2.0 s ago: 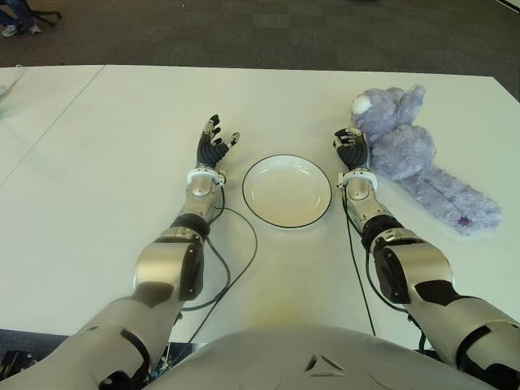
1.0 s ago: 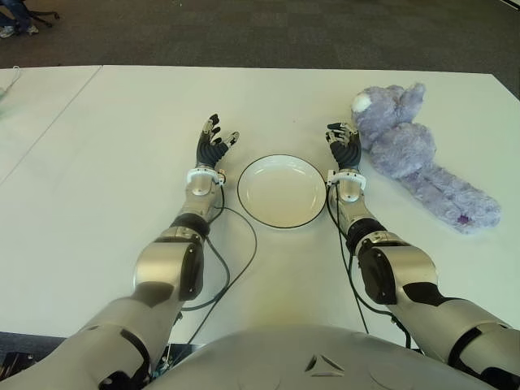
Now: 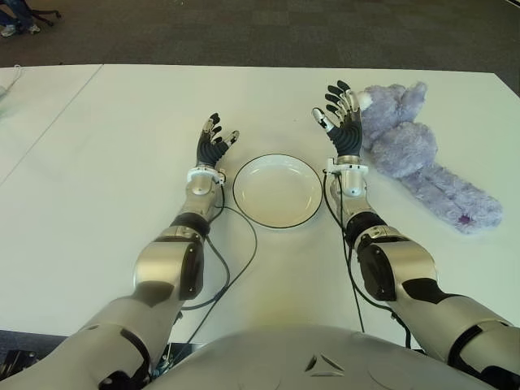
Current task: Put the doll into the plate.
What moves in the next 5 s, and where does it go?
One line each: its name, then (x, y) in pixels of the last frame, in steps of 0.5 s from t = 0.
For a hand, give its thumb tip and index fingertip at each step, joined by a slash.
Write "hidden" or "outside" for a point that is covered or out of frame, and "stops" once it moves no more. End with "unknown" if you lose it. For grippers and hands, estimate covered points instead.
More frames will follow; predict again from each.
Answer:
right robot hand: (314, 110)/(340, 82) (322, 100)/(344, 73) (355, 71)/(380, 32) (408, 47)/(440, 4) (456, 45)/(494, 1) (447, 89)/(484, 57) (432, 122)/(463, 97) (428, 133)/(455, 110) (430, 120)/(458, 93) (438, 97)/(470, 65) (456, 90)/(492, 52)

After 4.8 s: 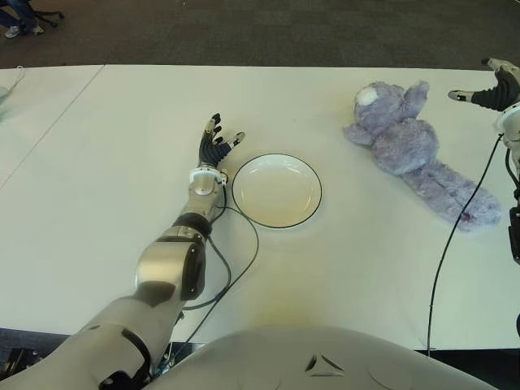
purple plush rabbit: (414, 154) (414, 154) (410, 153) (408, 153) (408, 153) (407, 152) (404, 150) stops
right robot hand: (449, 94)/(483, 61) (466, 84)/(505, 40) (425, 134)/(451, 94) (393, 176)/(407, 139) (389, 181)/(402, 145) (386, 181)/(398, 146) (384, 177)/(396, 143) (387, 174)/(398, 142) (395, 168)/(408, 136) (406, 160)/(422, 128) (414, 152)/(431, 122)

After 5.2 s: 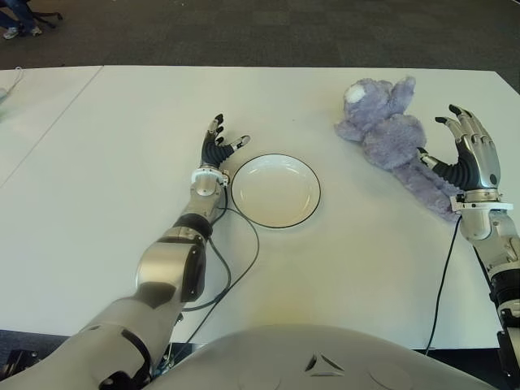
right robot hand: (418, 149)/(436, 119) (410, 157)/(424, 131) (395, 175)/(404, 152) (391, 179)/(400, 156) (390, 182)/(397, 159) (391, 182)/(398, 161) (398, 182)/(406, 161) (401, 180)/(409, 159) (405, 178)/(414, 158) (405, 178)/(414, 158) (407, 182)/(411, 165)

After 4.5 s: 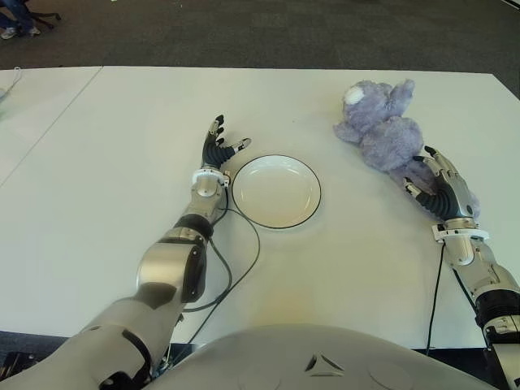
purple plush rabbit: (400, 149) (401, 150) (401, 151) (398, 154) (398, 154) (398, 154) (400, 158) (404, 169) (405, 175) (403, 173) (400, 163)
right robot hand: (405, 178)/(414, 158) (407, 182)/(411, 165) (409, 185)/(409, 172) (412, 184)/(407, 175) (412, 184)/(406, 175) (412, 184)/(406, 176) (415, 190)/(408, 182) (420, 206)/(413, 196) (422, 216)/(415, 206) (419, 211)/(413, 201) (418, 197)/(412, 187)

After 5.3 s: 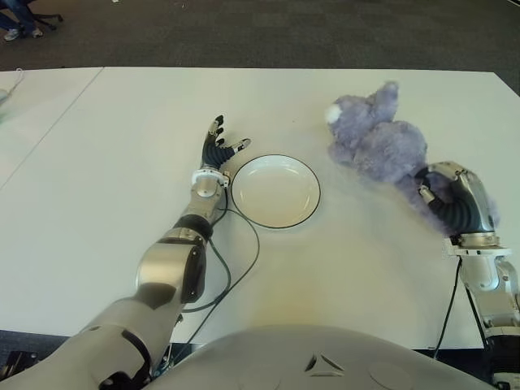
purple plush rabbit: (401, 156) (413, 131) (419, 127) (403, 138) (393, 147) (392, 153) (392, 159) (391, 167) (384, 179) (374, 184) (371, 185)
right robot hand: (422, 186)/(416, 175) (441, 154)/(436, 141) (450, 145)/(444, 132) (455, 114)/(449, 102) (455, 94)/(448, 83) (445, 89)/(438, 78) (436, 84)/(427, 73) (429, 85)/(420, 75) (405, 106)/(396, 93) (359, 189)/(358, 142) (358, 199)/(354, 154)

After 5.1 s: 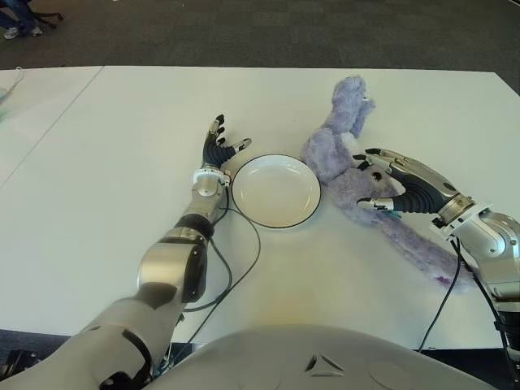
purple plush rabbit: (370, 185) (370, 185) (370, 185) (361, 181) (354, 176) (365, 161) (385, 137) (379, 128) (351, 150) (345, 160) (347, 161)
right robot hand: (357, 202)/(353, 157) (357, 203)/(356, 159) (355, 206)/(357, 160) (346, 202)/(351, 158) (345, 191)/(346, 154) (361, 179)/(362, 142) (383, 164)/(391, 122) (377, 140)/(396, 92) (358, 121)/(374, 75) (328, 128)/(332, 85) (303, 154)/(299, 119)

